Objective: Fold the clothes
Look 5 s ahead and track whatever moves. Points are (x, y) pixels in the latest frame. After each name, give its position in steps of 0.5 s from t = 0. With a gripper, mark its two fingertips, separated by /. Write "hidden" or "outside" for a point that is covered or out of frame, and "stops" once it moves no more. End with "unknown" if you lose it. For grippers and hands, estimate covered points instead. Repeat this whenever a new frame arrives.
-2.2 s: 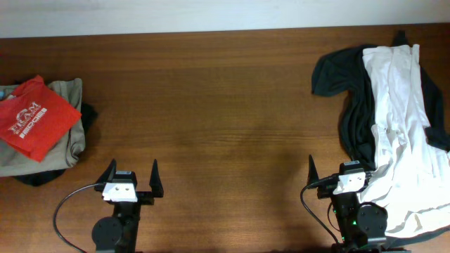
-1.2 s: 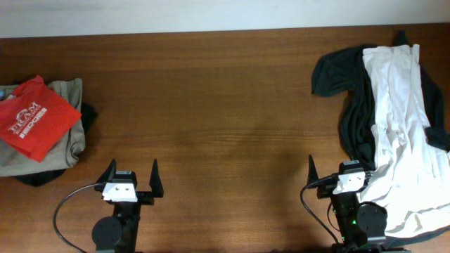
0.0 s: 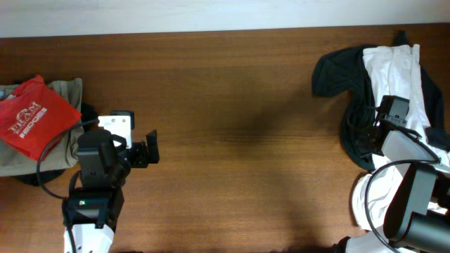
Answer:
white T-shirt: (401, 144) (362, 134) (295, 145) (297, 146) (297, 146) (266, 109) (243, 120) (239, 130) (235, 140) (233, 145) (233, 145)
black garment with white lettering: (383, 119) (369, 116) (322, 125) (323, 126) (323, 126) (323, 137) (330, 139) (348, 142) (366, 144) (378, 146) (383, 148)
robot's left gripper: (116, 132)/(153, 132) (115, 130)/(153, 129) (117, 125)/(155, 125) (181, 132)/(207, 133) (207, 136)/(207, 136) (171, 41)/(171, 41) (112, 79)/(112, 79) (99, 75)/(99, 75) (108, 88)/(108, 88) (110, 90)/(110, 90) (111, 90)/(111, 90)
robot's right gripper: (374, 141)/(375, 142) (298, 72)/(298, 72) (211, 100)/(228, 87) (289, 103)/(321, 105) (291, 103)/(323, 105) (346, 110)/(382, 121) (327, 146)/(353, 156) outside (331, 88)/(356, 94) (361, 103)/(361, 103) (368, 104)/(397, 119)

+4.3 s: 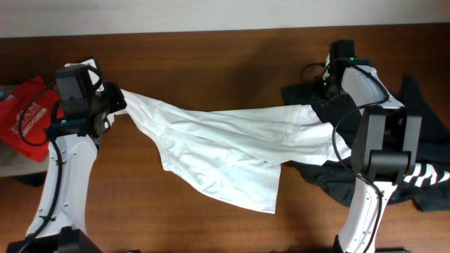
white T-shirt: (233, 145) (233, 145) (233, 145) (233, 145) (233, 145) (233, 145) (233, 145) (229, 126) (226, 114) (226, 114) (211, 108)
black garment with white lettering: (376, 145) (381, 147) (386, 149) (391, 149) (397, 149) (402, 148) stops
robot's left gripper: (110, 90)/(110, 90) (110, 89)/(110, 89) (111, 91)/(111, 91) (112, 93)/(112, 93) (118, 89)/(118, 89) (120, 89)/(120, 89) (120, 90)/(120, 90) (101, 33)/(106, 32) (143, 135)/(169, 124) (159, 156)/(180, 148) (103, 102)/(103, 102)
robot's right gripper: (314, 97)/(326, 100) (420, 90)/outside (354, 137)/(385, 156) (404, 164)/(408, 168) (320, 109)/(341, 113) (275, 144)/(291, 145) (278, 148)/(286, 148) (319, 13)/(333, 15) (322, 82)/(358, 86) (323, 86)/(358, 90) (321, 93)/(355, 96)

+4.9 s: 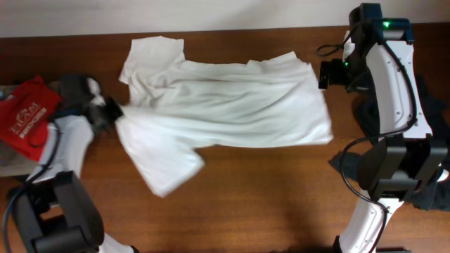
white T-shirt: (212, 108) (205, 106) (199, 103) (199, 103) (204, 92) (201, 64) (197, 33) (206, 36) (237, 97) (234, 111) (229, 98)
robot's left gripper: (118, 116)/(118, 116) (90, 141)/(119, 124) (120, 129)/(125, 127) (134, 134)/(134, 134) (136, 120)/(136, 120) (92, 33)/(92, 33) (105, 7)/(105, 7) (120, 22)/(120, 22) (159, 151)/(159, 151) (138, 158)/(138, 158) (138, 101)/(139, 100)
robot's right gripper: (322, 89)/(357, 92) (285, 134)/(314, 144) (267, 137)/(296, 146) (269, 154)/(297, 166) (312, 133)/(312, 134) (358, 54)/(358, 54) (359, 10)/(360, 10) (360, 24)/(361, 24) (339, 156)/(339, 156) (339, 164)/(339, 164) (334, 102)/(336, 103)

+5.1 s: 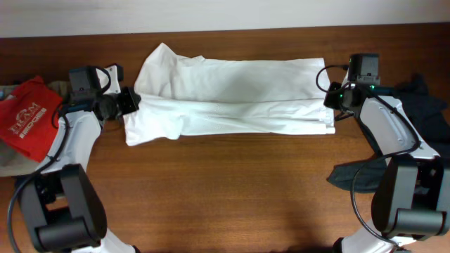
white T-shirt: (228, 96) (228, 96) (228, 96) (228, 96) (228, 96) (228, 96) (228, 96) (229, 95) (229, 94) (230, 100) (214, 121)
robot's left gripper: (137, 97)/(138, 97) (141, 119)/(154, 114) (141, 120)/(154, 115) (141, 120)/(154, 115) (141, 120)/(154, 115) (141, 120)/(154, 115) (141, 120)/(154, 115) (141, 120)/(154, 115) (139, 119)/(153, 113) (143, 131)/(157, 125) (121, 161)/(135, 154)
robot's right gripper: (335, 99)/(338, 100) (313, 112)/(324, 115) (318, 115)/(327, 117) (330, 89)/(333, 90) (317, 113)/(327, 116) (314, 114)/(328, 117) (316, 112)/(327, 114) (322, 108)/(322, 108) (326, 97)/(336, 99) (323, 145)/(327, 146) (332, 161)/(334, 161)

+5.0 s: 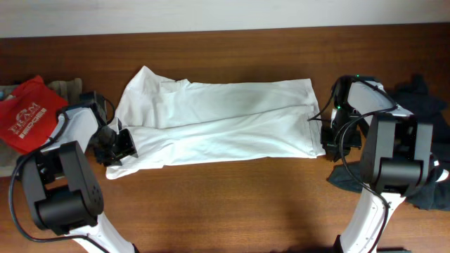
white T-shirt: (214, 121) (214, 121) (214, 121) (216, 123) (220, 130) (216, 141) stops
robot's left gripper: (121, 161)/(135, 154) (114, 63)/(140, 59) (147, 74)/(147, 74) (145, 88)/(145, 88) (135, 100)/(135, 100) (134, 143)/(134, 143) (132, 144)/(149, 140) (168, 120)/(179, 119) (200, 129)/(200, 129) (206, 136)/(217, 137) (145, 143)/(159, 140)
robot's right gripper: (332, 161)/(334, 161) (333, 111)/(349, 115) (334, 110)/(347, 113) (307, 74)/(327, 77) (320, 87)/(320, 87) (328, 126)/(331, 126) (326, 136)/(343, 139) (323, 142)/(341, 145) stops

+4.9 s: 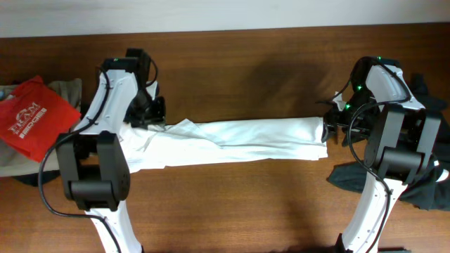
white T-shirt: (214, 143) (214, 143) (214, 143) (212, 143) (213, 144) (217, 144) (221, 144) (206, 150) stops
robot's left gripper: (148, 127)/(163, 125) (132, 118)/(151, 113) (130, 114)/(151, 109) (129, 114)/(152, 109) (129, 115)/(151, 110) (129, 115)/(151, 110) (128, 117)/(151, 111) (127, 118)/(153, 112) (126, 120)/(153, 113) (126, 120)/(153, 114) (128, 144)/(159, 137)
robot's right gripper: (323, 142)/(342, 146) (319, 143)/(339, 148) (311, 140)/(325, 141) (304, 143)/(317, 145) (340, 119)/(340, 119) (266, 130)/(270, 128) (268, 125)/(288, 118) (232, 143)/(249, 135) (235, 157)/(250, 150) (217, 165)/(229, 153) (259, 134)/(276, 128)

